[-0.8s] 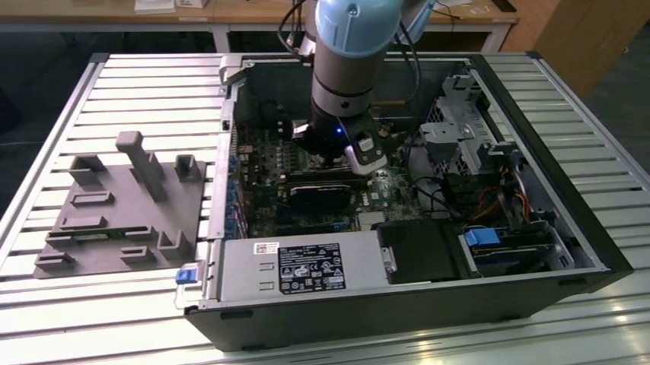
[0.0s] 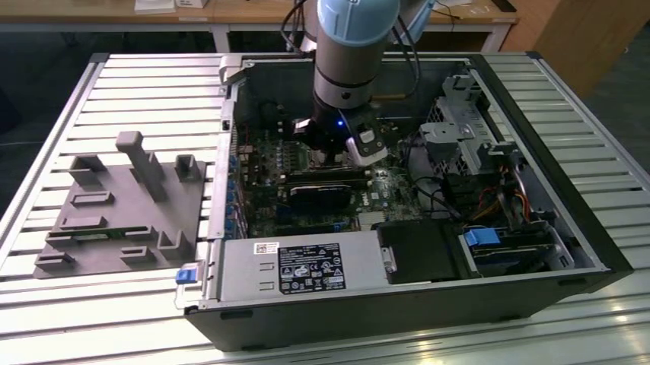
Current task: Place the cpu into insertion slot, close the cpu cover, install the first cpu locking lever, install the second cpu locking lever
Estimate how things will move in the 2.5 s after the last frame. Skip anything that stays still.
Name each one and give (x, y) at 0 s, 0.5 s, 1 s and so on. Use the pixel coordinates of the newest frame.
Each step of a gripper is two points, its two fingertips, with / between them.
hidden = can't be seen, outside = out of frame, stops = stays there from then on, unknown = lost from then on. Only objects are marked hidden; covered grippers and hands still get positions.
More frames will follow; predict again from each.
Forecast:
gripper: (330, 162)/(330, 162) (330, 159)/(330, 159) (329, 155)/(329, 155) (329, 153)/(329, 153) stops

